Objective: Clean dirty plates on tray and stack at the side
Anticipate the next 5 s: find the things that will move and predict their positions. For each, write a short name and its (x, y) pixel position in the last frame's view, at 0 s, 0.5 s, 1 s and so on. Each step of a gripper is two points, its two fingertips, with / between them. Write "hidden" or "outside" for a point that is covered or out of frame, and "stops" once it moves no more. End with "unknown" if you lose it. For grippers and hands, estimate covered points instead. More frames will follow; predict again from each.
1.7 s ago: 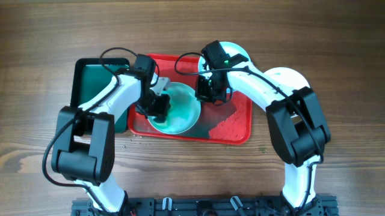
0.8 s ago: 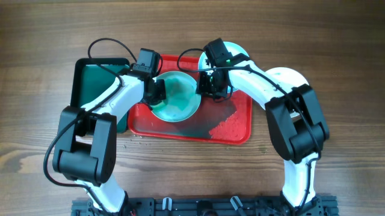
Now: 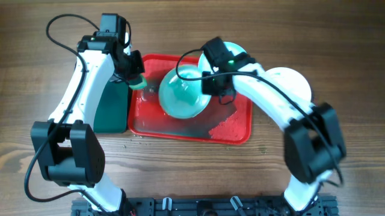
light teal plate: (185, 92) (194, 77) (203, 63) (205, 59) (206, 58) (196, 68) (223, 76) (294, 82) (283, 92) stops
light teal plate: (225, 67) (225, 67) (225, 67) (225, 67) (225, 67) (225, 67) (225, 67) (225, 67) (225, 67) (225, 67) (211, 87)
green sponge: (138, 82) (140, 85) (143, 88) (143, 89) (143, 89) (143, 89) (143, 89) (153, 88) stops
robot's left gripper: (136, 74)/(136, 74) (141, 82)/(141, 82) (142, 80)/(142, 80) (142, 80)/(142, 80) (142, 80)/(142, 80) (142, 80)/(142, 80) (143, 80)/(143, 80) (152, 79)/(152, 79) stops
robot's right gripper: (212, 88)/(212, 88) (223, 71)/(223, 71) (223, 68)/(223, 68) (220, 62)/(220, 62) (220, 62)/(220, 62) (211, 71)/(212, 71) (258, 69)/(258, 69) (322, 92)/(322, 92) (288, 90)/(297, 94) (242, 77)/(247, 79) (236, 89)/(236, 89)

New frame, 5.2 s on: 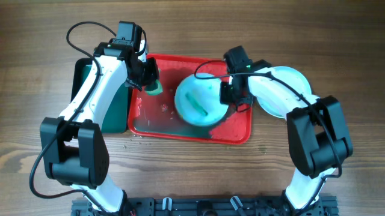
light teal plate: (202, 100) (199, 106) (193, 100) (187, 95) (188, 89) (185, 100) (185, 91) (182, 101) (180, 100) (180, 97) (179, 94)
green sponge: (153, 88) (153, 88) (168, 92) (183, 97) (182, 84) (182, 109) (189, 86) (177, 105) (178, 102) (183, 93) (161, 85)
robot's left gripper: (153, 79)/(153, 79) (153, 79)/(153, 79) (157, 77)/(157, 77) (188, 97)/(188, 97) (179, 77)/(179, 77) (186, 105)/(186, 106) (193, 80)/(193, 80) (169, 99)/(169, 99) (180, 80)/(180, 80) (178, 108)/(178, 108) (164, 81)/(164, 81)
robot's right gripper: (228, 102)/(228, 102) (216, 92)/(218, 91) (212, 100)/(212, 100) (212, 100)/(212, 100) (212, 98)/(213, 98) (210, 98)/(210, 98) (209, 96)/(209, 97) (206, 99)/(207, 99) stops

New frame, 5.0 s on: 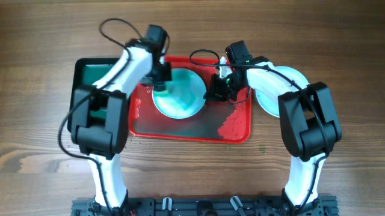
light teal plate: (179, 94) (190, 95) (198, 95) (226, 85) (232, 72) (234, 71) (251, 80) (282, 90) stops
green sponge: (161, 85) (150, 83) (141, 80) (150, 81) (157, 81) (157, 81) (155, 81) (139, 80) (96, 79) (88, 79) (97, 94)
robot's left gripper: (164, 81)/(164, 81) (140, 73)/(140, 73) (140, 72)/(140, 72) (149, 72)/(149, 72) (157, 72)/(158, 72) (158, 72)/(158, 72) (158, 72)/(158, 72) (136, 69)/(136, 69) (86, 71)/(86, 71) (86, 71)/(86, 71) (95, 96)/(102, 94)
robot's right gripper: (206, 98)/(206, 98) (224, 87)/(224, 87) (221, 95)/(226, 95) (250, 76)/(250, 76) (244, 69)/(245, 68) (241, 70)/(241, 70) (292, 80)/(293, 80) (299, 99)/(313, 107) (252, 58)/(268, 60) (248, 75)/(263, 78) (257, 71)/(277, 74)

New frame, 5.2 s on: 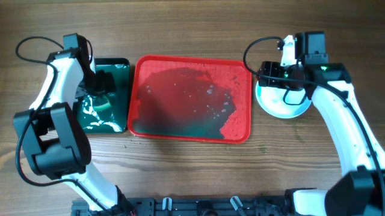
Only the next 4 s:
robot's left gripper: (85, 98)/(111, 91) (70, 72)/(102, 64) (70, 72)/(102, 64) (70, 72)/(102, 64) (67, 69)/(100, 62) (61, 77)/(100, 71) (96, 110)/(130, 112) (96, 113)/(130, 114) (96, 113)/(130, 114)
robot's right gripper: (258, 75)/(280, 77) (287, 94)/(324, 97) (286, 75)/(323, 73) (269, 111)/(300, 108) stops

